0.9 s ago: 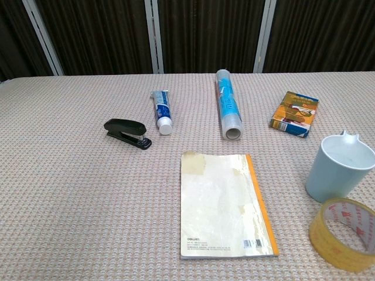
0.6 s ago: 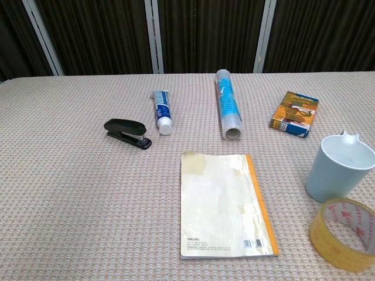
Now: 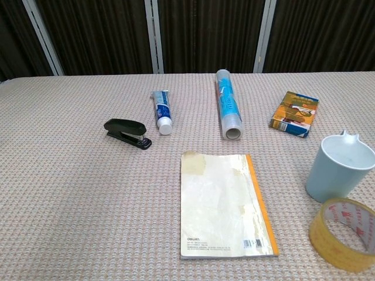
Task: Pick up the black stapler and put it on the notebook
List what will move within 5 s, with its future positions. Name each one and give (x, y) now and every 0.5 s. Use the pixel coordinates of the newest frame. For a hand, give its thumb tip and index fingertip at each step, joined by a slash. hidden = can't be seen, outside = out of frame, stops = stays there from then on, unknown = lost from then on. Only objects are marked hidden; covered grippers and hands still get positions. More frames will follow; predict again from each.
black stapler: (128, 133) (128, 133) (128, 133) (126, 134) (124, 129) (133, 118) (196, 114) (251, 134) (247, 152) (234, 168) (229, 181)
five-fingered robot hand: outside (55, 122)/(66, 86) (108, 133)/(120, 102) (119, 137)/(126, 115) (126, 135)/(129, 118) (135, 124)/(137, 104) (199, 120)/(203, 98) (254, 142)/(258, 119) (250, 160)/(256, 136) (237, 176)/(244, 153) (230, 187)/(248, 161)

